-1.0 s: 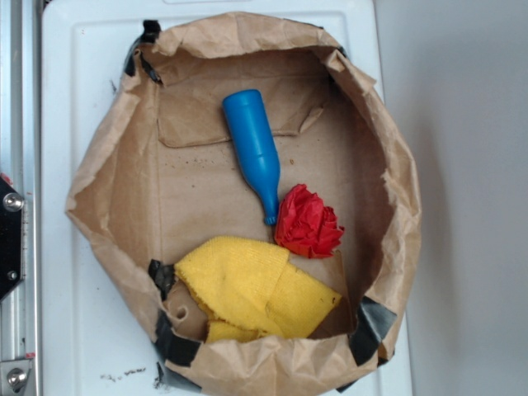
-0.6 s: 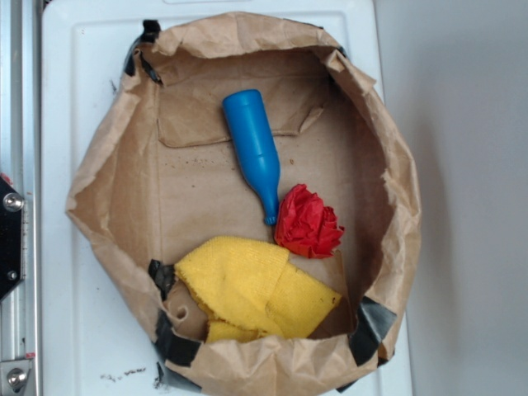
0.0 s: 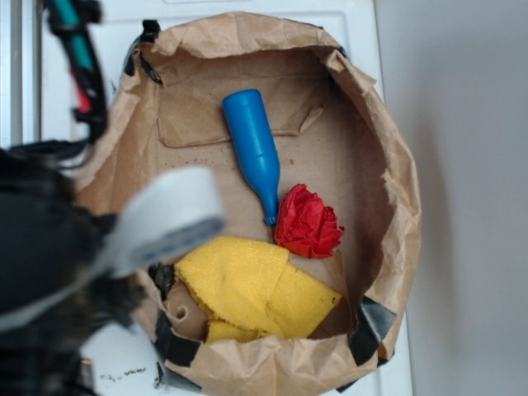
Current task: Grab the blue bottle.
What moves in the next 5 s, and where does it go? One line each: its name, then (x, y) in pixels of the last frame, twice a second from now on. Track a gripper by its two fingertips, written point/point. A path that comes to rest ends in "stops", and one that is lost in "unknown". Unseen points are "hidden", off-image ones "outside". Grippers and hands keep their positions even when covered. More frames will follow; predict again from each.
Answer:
black robot gripper: (82, 235)/(78, 301) (199, 173)/(199, 246) (301, 223)/(297, 293) (286, 189)/(284, 259) (257, 150)/(257, 219) (230, 118)/(229, 183) (285, 148)/(280, 208) (340, 179)/(331, 234) (367, 169)/(363, 227) (336, 135)/(334, 193) (318, 148)/(308, 205)

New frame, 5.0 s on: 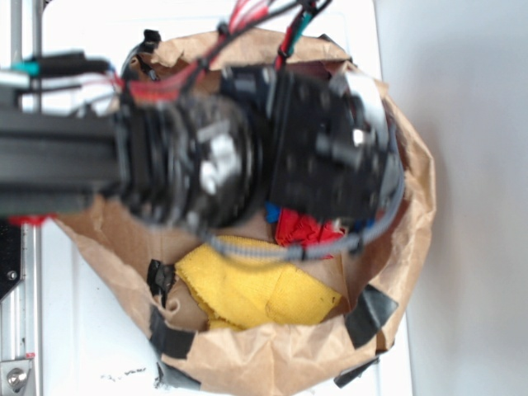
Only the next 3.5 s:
blue plastic bottle: (254, 152) (259, 152) (257, 150) (256, 152) (256, 151) (262, 155) (252, 178) (225, 160)
red crumpled paper: (307, 223) (288, 237) (282, 243) (282, 237) (287, 237) (297, 242) (290, 254) (295, 242)
yellow cloth: (252, 290) (252, 290) (251, 293) (251, 293) (251, 293) (250, 294) (246, 299) (248, 299)
black robot gripper: (318, 148)/(308, 205) (299, 176)/(286, 230) (289, 172)/(274, 225) (261, 141)/(256, 199) (269, 146)/(252, 198) (278, 155)/(249, 195) (268, 169)/(238, 198) (239, 157)/(208, 186)

